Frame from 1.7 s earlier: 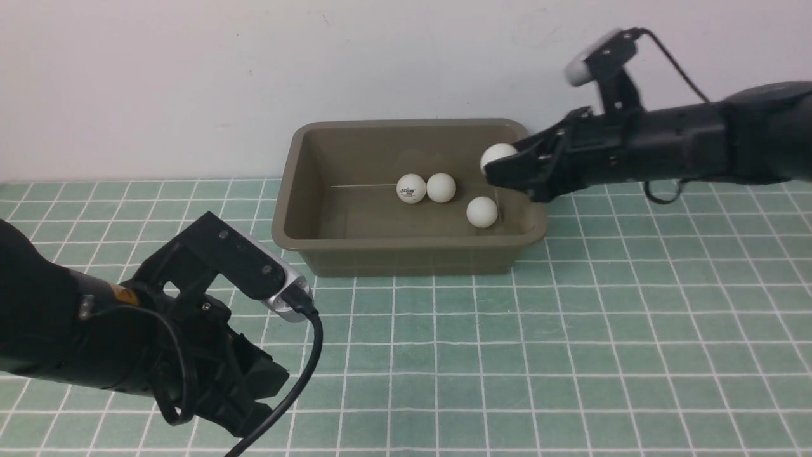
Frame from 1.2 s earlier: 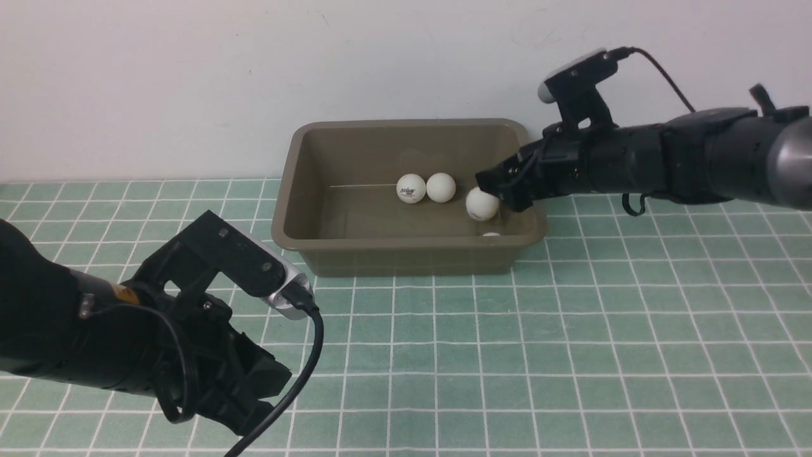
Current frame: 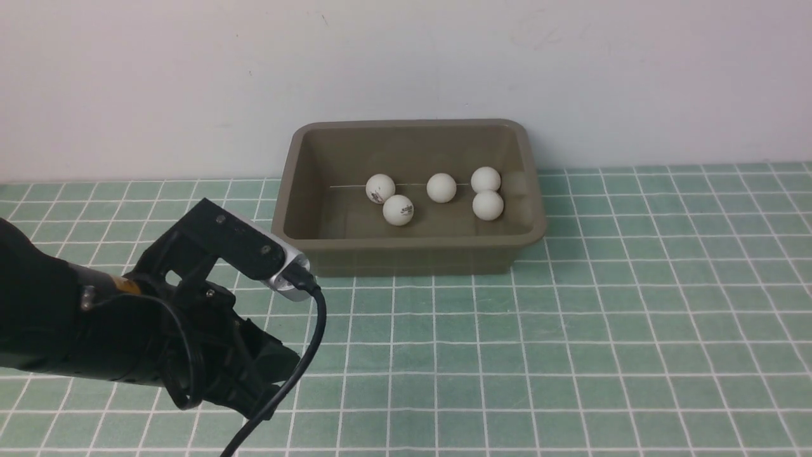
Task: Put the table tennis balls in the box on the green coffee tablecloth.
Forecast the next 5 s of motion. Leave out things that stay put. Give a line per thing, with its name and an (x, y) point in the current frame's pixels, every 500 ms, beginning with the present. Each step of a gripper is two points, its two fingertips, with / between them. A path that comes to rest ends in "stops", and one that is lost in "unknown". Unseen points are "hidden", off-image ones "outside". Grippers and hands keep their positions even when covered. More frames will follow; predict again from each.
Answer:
white table tennis ball: (398, 209) (403, 220) (408, 230) (413, 236) (415, 228) (412, 227) (409, 232) stops
robot's left gripper: (288, 363)/(300, 372) (294, 357)/(306, 367) (313, 337)/(324, 347) (319, 331)/(330, 341) (370, 269)/(382, 276) (369, 220)/(381, 225) (331, 94)/(345, 106) (58, 323)/(78, 327) outside outside outside
robot's right gripper: outside (790, 239)/outside (718, 348)/(763, 310) stops

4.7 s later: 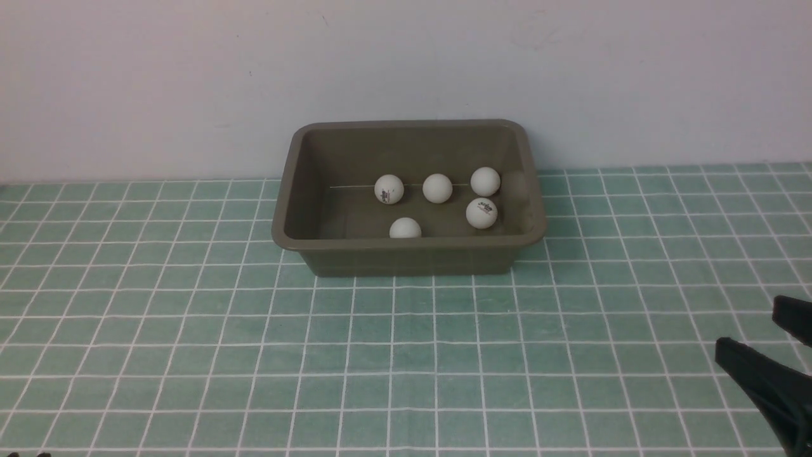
robot's right gripper: (717, 348)/(762, 311) (717, 348)/(762, 311) (717, 348)/(762, 311) (717, 348)/(762, 311) (804, 397)/outside outside outside outside outside stops

